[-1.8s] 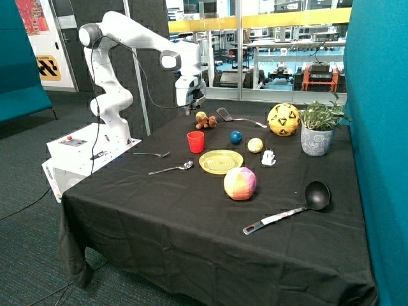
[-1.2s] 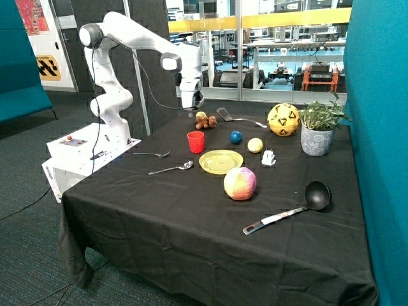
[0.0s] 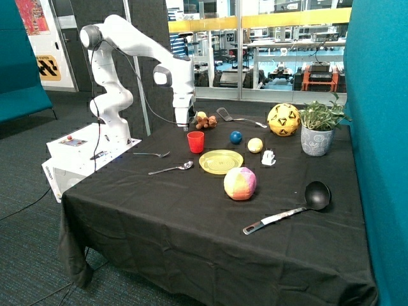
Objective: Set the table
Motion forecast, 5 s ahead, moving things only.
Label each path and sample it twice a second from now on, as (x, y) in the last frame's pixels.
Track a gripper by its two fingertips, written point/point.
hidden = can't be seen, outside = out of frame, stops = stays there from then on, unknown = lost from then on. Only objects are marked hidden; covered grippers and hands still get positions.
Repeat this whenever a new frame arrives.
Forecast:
gripper: (187, 130)/(188, 128) (187, 136)/(187, 133) (187, 141)/(187, 138) (184, 150)/(184, 146) (177, 157)/(178, 153) (175, 161)/(176, 157) (175, 163)/(175, 158) (173, 165)/(173, 160) (171, 168)/(171, 162) (172, 171)/(173, 166) (172, 173)/(173, 168)

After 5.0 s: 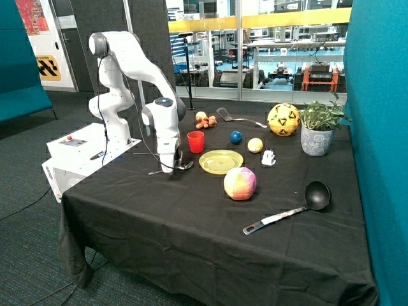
metal spoon: (173, 168) (173, 168) (173, 166) (173, 164) (172, 161) (169, 157) (165, 153) (162, 149) (156, 147) (152, 148) (148, 150)
gripper: (172, 173)/(173, 168) (173, 171)/(173, 170) (174, 170)/(174, 170) (174, 169)/(174, 168) (174, 163)/(174, 163) (171, 159)/(171, 158) (166, 156)/(166, 155) (163, 151)/(163, 151) (157, 149)/(157, 149) (150, 151)/(151, 150) (147, 152)/(147, 151)

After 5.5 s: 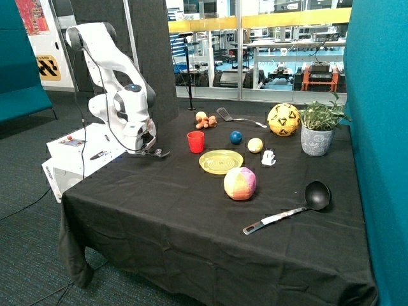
gripper: (145, 154)/(145, 153) (145, 156)/(145, 156) (147, 157)/(147, 156) (145, 158)/(146, 157) (144, 158)/(145, 158) (144, 158)/(145, 157) (144, 158)/(145, 157) (145, 158)/(146, 157) (144, 160)/(147, 156) (145, 156)/(150, 152) (154, 148)/(157, 144)

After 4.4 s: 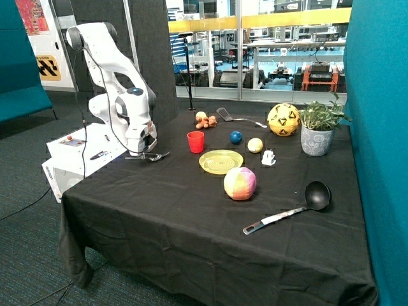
gripper: (145, 158)/(149, 153) (152, 149)/(155, 146) (161, 142)/(163, 139) (172, 136)/(173, 134) (182, 132)/(183, 129) (190, 129)/(191, 127) (197, 130)/(198, 127) (203, 132)/(204, 129) (210, 134)/(212, 131) (214, 137)/(216, 134) (218, 140)/(220, 137)

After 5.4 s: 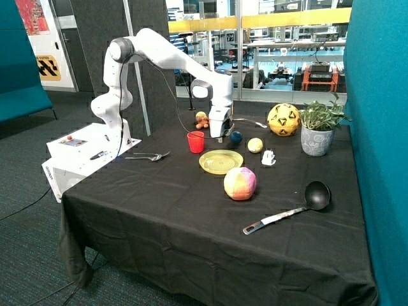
yellow plastic plate: (221, 162) (221, 162) (221, 162) (221, 162) (221, 162) (221, 162) (220, 161) (220, 160) (221, 158) (221, 157) (220, 150)
gripper: (222, 142)/(224, 138) (223, 146)/(225, 142) (224, 149)/(226, 146) (225, 151)/(227, 148) (225, 152)/(227, 150) (225, 153)/(226, 151) (225, 153)/(225, 153) (224, 153)/(224, 153) (225, 148)/(225, 148) (226, 142)/(226, 142) (225, 135)/(225, 135)

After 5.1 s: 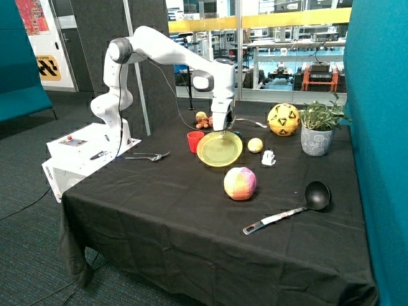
yellow plastic plate: (219, 149) (210, 143) (196, 138) (185, 137) (174, 136) (165, 136) (156, 133) (153, 129) (156, 128) (161, 129) (162, 131)
gripper: (224, 133)/(224, 133) (214, 127)/(214, 127) (201, 124)/(201, 124) (189, 122)/(190, 121) (180, 121)/(180, 121) (171, 123)/(171, 123) (164, 119)/(164, 119) (160, 117)/(160, 117) (163, 116)/(163, 116) (167, 117)/(167, 117) (168, 120)/(168, 120)

